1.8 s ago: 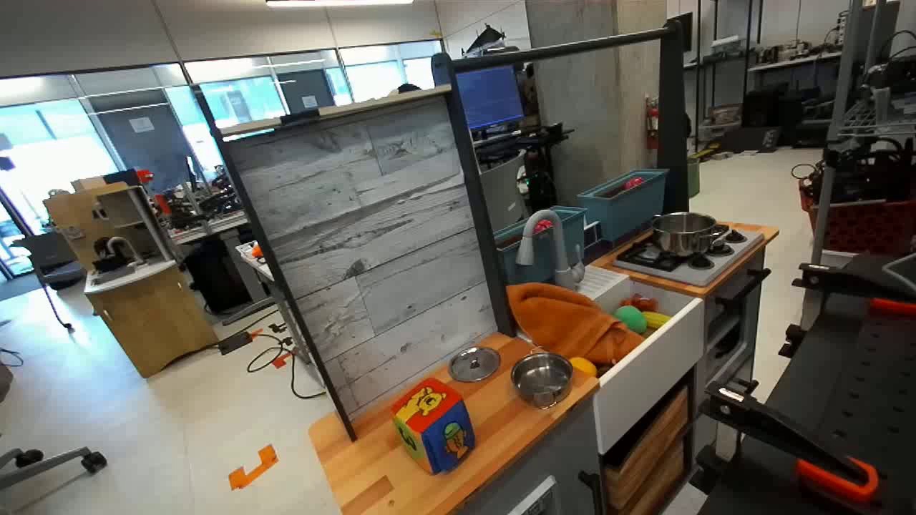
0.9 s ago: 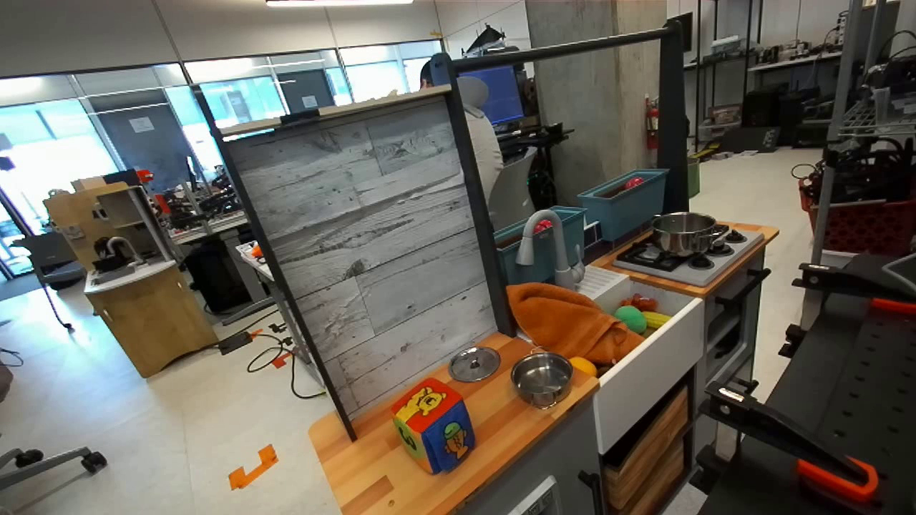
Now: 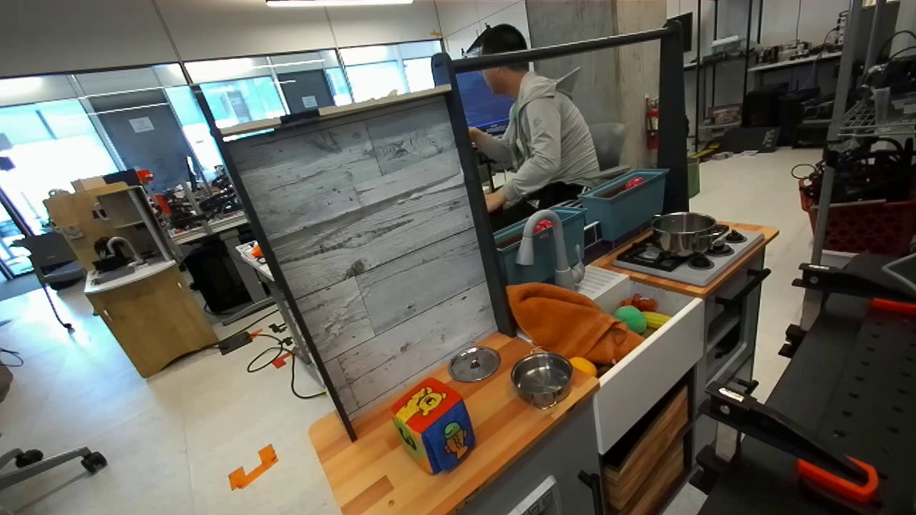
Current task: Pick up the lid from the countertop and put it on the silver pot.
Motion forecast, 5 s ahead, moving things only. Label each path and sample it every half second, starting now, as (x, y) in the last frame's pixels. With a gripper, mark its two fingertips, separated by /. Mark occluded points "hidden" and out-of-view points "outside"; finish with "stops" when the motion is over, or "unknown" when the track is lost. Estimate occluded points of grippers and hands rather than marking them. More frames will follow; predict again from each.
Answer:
gripper: outside outside (585, 62)/(531, 40) (557, 219)/(507, 222) (533, 298)/(488, 311) (503, 312)/(461, 328) (509, 338)/(468, 355) (495, 350)/(455, 368) (498, 352)/(461, 374) (494, 347)/(467, 364) (480, 352)/(472, 357)

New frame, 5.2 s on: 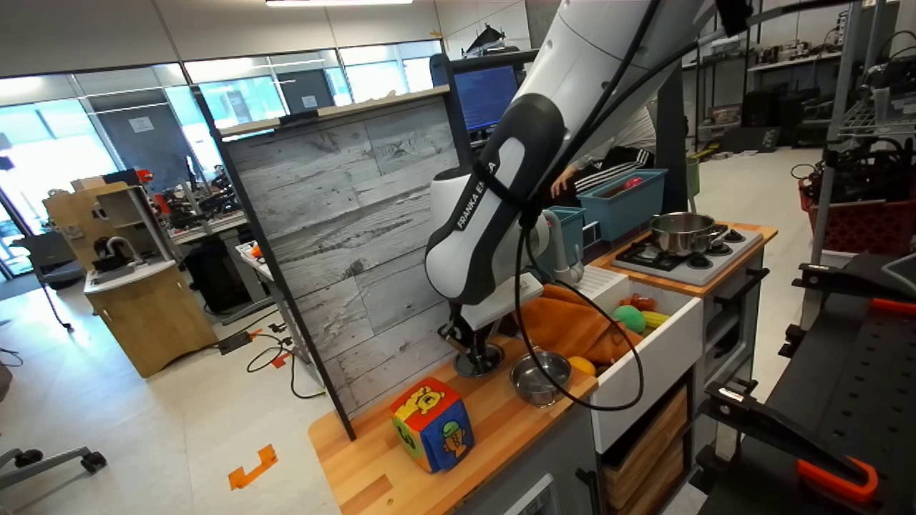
round silver lid: (479, 360) (486, 363) (485, 359) (493, 370) (496, 352) (535, 360) (560, 365) (571, 365) (562, 365) (549, 370) (547, 368)
gripper: (480, 352)/(472, 357) (488, 355)/(480, 360) (486, 350)/(477, 355) (494, 362)/(485, 367) (495, 342)/(487, 347) (537, 352)/(528, 358) (562, 356)/(553, 362) (572, 356)/(563, 362) (564, 356)/(555, 361) (551, 363)/(542, 368) (538, 363)/(529, 369)

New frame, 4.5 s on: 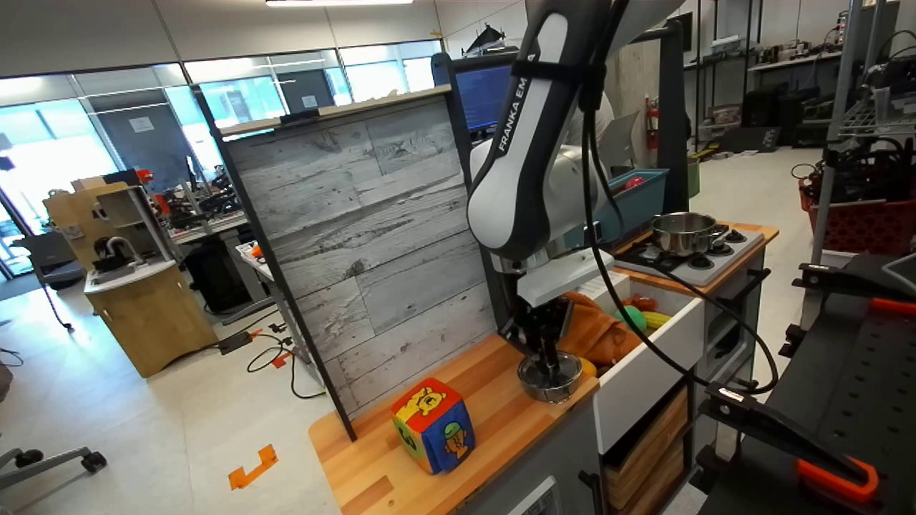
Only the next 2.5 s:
gripper: (552, 362)/(544, 368) (538, 363)/(529, 369) (541, 358)/(527, 366) (554, 344)/(518, 366) stops

